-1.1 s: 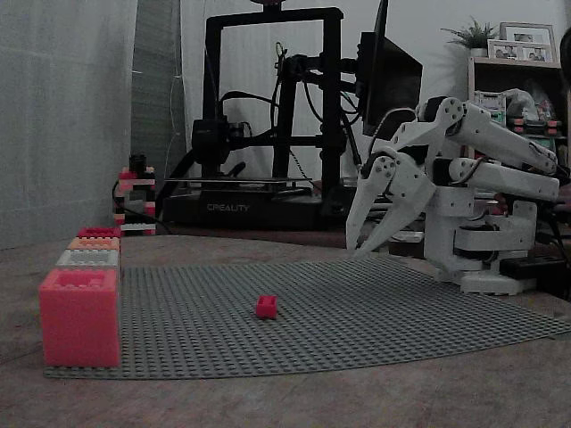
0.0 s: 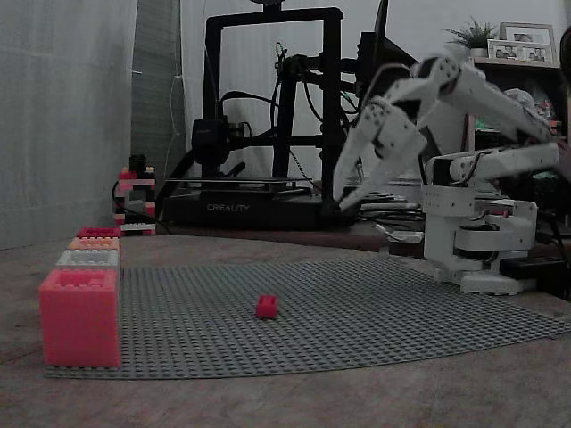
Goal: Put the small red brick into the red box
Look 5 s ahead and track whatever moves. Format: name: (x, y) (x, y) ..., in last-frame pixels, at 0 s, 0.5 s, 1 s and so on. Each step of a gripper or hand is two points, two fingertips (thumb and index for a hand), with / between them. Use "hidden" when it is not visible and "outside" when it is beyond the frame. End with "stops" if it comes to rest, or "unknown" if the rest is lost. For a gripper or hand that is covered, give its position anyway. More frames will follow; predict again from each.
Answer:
small red brick: (267, 307) (267, 307) (268, 307) (270, 306) (218, 275) (153, 237) (101, 207) hidden hidden hidden hidden
human hand: outside outside (526, 133)/(514, 126) (526, 133)/(513, 127) (520, 134)/(506, 131) (512, 135)/(497, 136) (507, 136)/(491, 138) (520, 135)/(505, 137) (553, 144)/(542, 152) outside outside
gripper: (336, 202)/(335, 201) (306, 258)/(280, 255) (281, 296)/(253, 294) (279, 317)/(258, 316) (172, 223)/(162, 218) (119, 212)/(114, 205) (101, 216)/(97, 207) (110, 221)/(107, 216) (261, 211)/(261, 211) (351, 258)/(351, 258) (352, 254)/(352, 254)

